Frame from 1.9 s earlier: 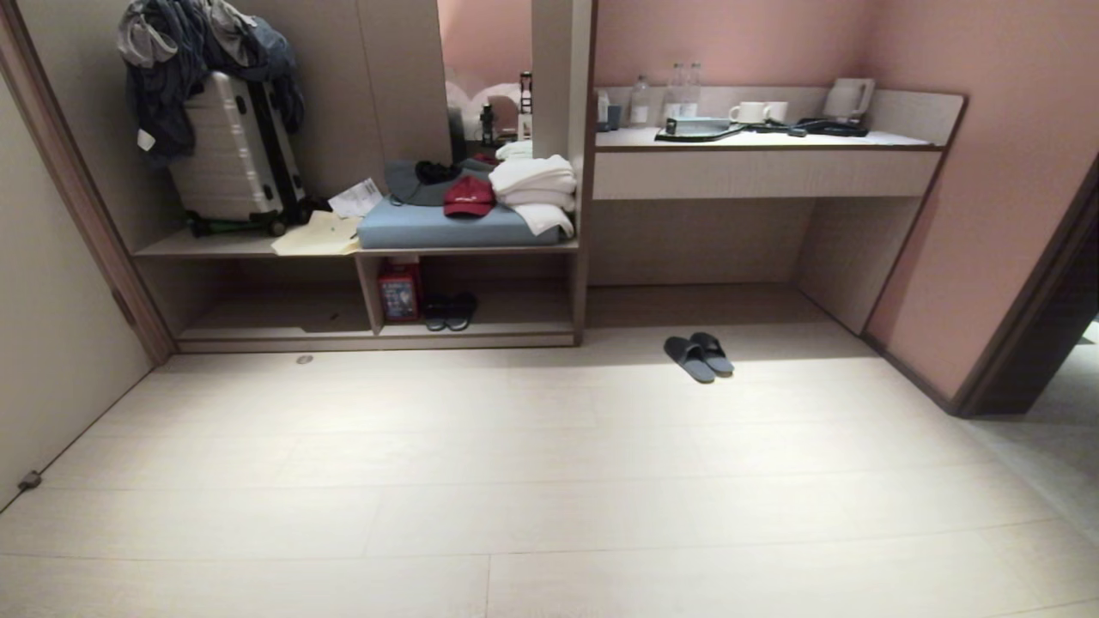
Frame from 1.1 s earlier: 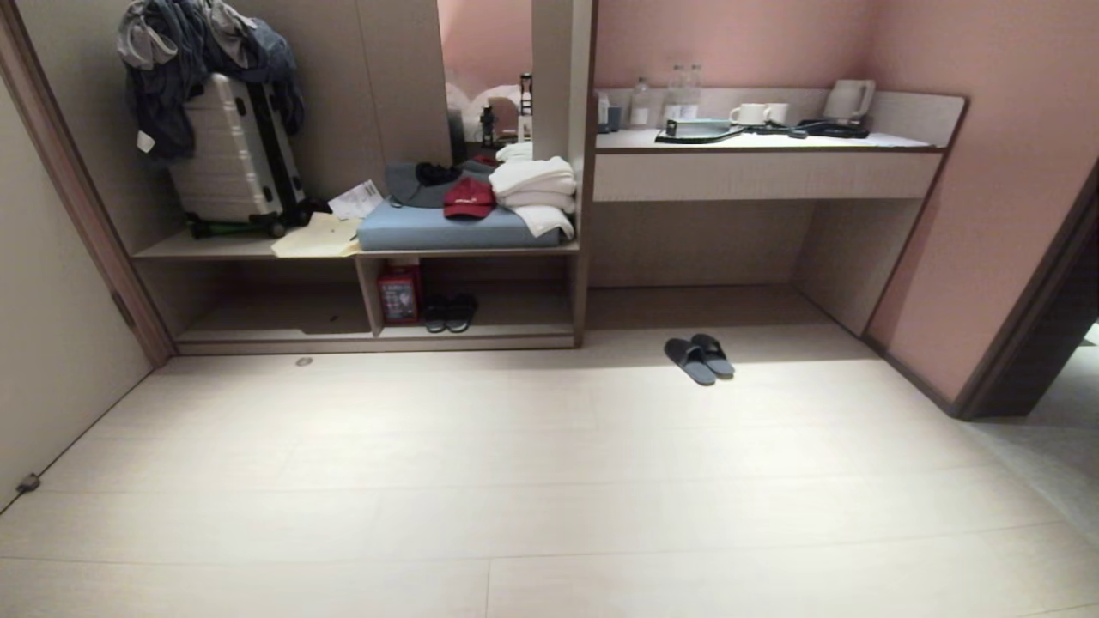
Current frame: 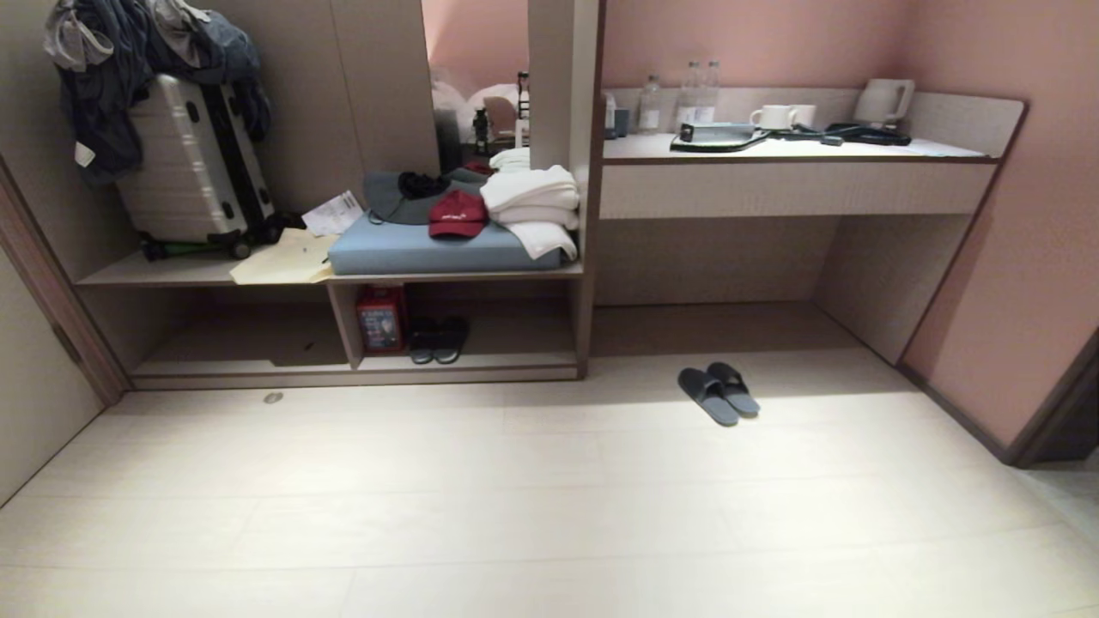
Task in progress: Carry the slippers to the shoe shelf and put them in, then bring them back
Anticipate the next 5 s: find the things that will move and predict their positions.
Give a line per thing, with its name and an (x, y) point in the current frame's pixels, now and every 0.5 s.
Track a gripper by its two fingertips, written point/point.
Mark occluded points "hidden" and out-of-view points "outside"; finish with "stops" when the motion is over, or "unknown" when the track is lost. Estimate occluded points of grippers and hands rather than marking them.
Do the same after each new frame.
pair of gray slippers: (720, 393) (731, 414) (744, 436) (758, 463) (775, 492) (795, 527) (808, 549) (809, 556) (781, 560) (741, 561) (701, 563)

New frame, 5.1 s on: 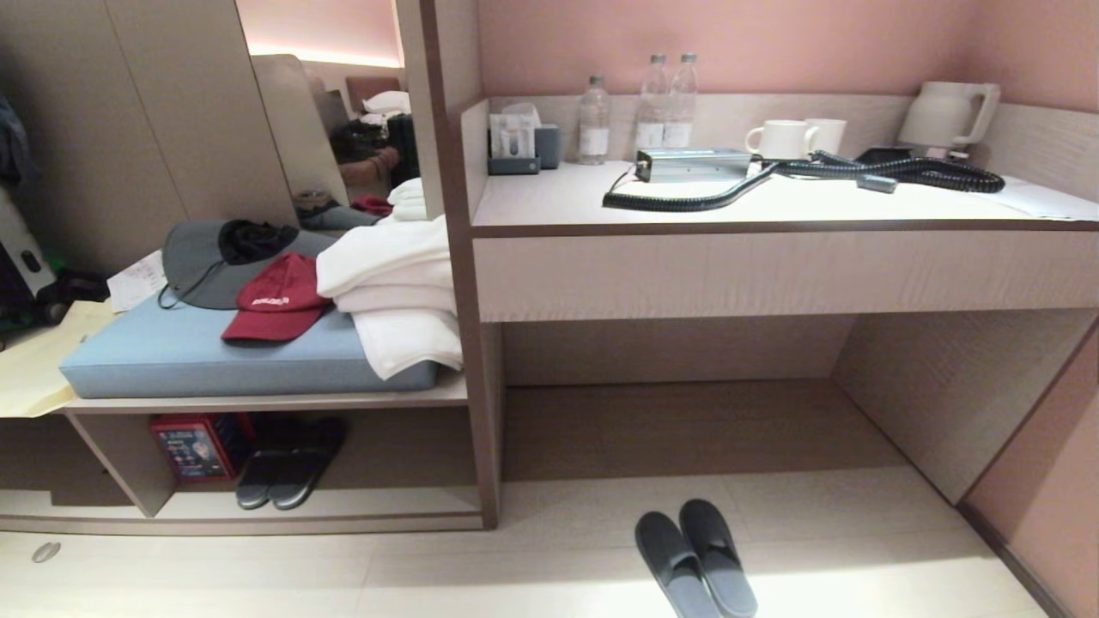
pair of gray slippers: (695, 563) (679, 563) (670, 554) (671, 530) (674, 505) (676, 479) (681, 455) (687, 432) (694, 408) (703, 385) (714, 360)

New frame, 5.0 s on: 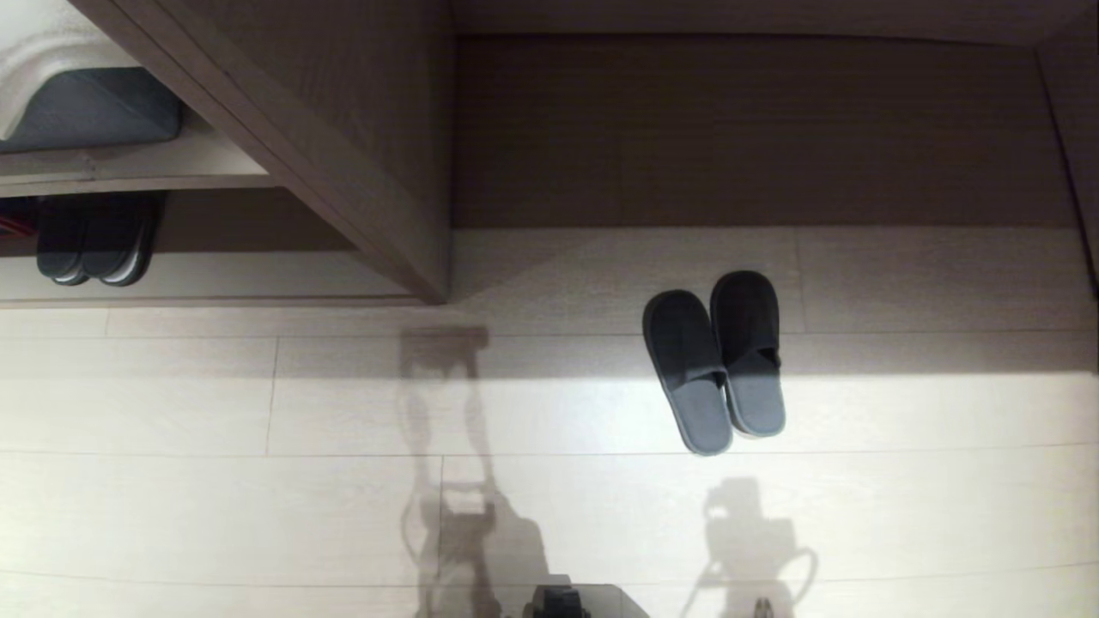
pair of gray slippers: (714, 360) (731, 337) (751, 312) (780, 287) (797, 272) stops
robot's right gripper: outside outside outside outside outside outside (1013, 425)/(1016, 424) (836, 314)/(869, 305) (790, 310)/(857, 292) (777, 291)/(858, 273) (764, 284)/(848, 265)

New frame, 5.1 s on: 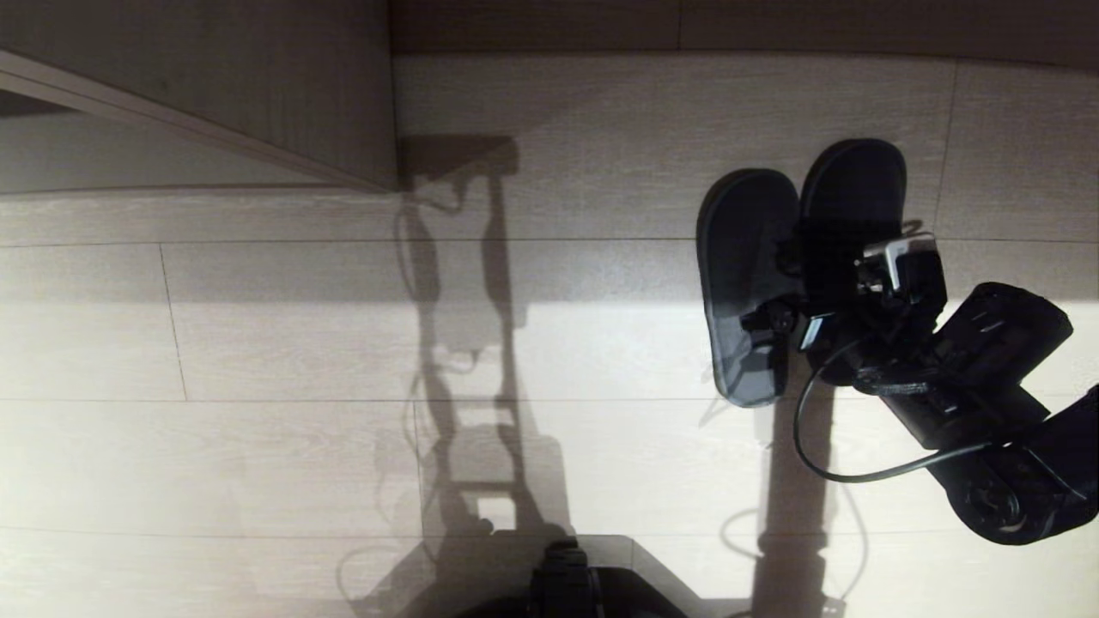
pair of gray slippers: (802, 270) (803, 265) (808, 278) (895, 273) (1024, 307) (1054, 430) (1083, 553) (1097, 616) stops
robot's right gripper: (763, 280)/(846, 261) (778, 259)/(816, 249) (795, 267)/(797, 267) (866, 245)/(869, 244) (1068, 257)/(1073, 256) outside outside outside outside stops

